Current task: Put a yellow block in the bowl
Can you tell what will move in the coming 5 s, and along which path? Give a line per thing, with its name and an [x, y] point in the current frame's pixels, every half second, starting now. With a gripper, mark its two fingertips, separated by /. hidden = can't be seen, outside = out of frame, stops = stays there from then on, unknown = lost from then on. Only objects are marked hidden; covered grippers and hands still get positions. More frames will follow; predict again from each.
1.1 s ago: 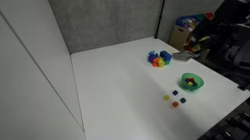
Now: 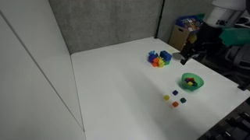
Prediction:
yellow block: [166, 98] [166, 98] [166, 98] [166, 98] [166, 98] [166, 98] [166, 97] [166, 95] [173, 88] [181, 80] [187, 76]
gripper: [198, 62]/[183, 64] [188, 74]/[175, 77] [183, 80]/[171, 83] [182, 87]/[171, 91] [179, 92]/[169, 97] [174, 95]/[164, 99] [170, 96]/[165, 99] [168, 94]/[164, 96] [171, 86]/[167, 87] [180, 77]/[176, 77] [192, 73]/[188, 74]

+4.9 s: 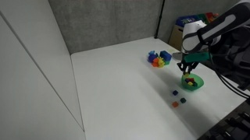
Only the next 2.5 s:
yellow block: [186, 75] [189, 78] [192, 82] stops
gripper: [189, 74]/[185, 74] [199, 72]/[192, 73] [204, 67]/[191, 71] [201, 58]/[188, 62] [208, 48]/[196, 51] [218, 42]/[206, 45]

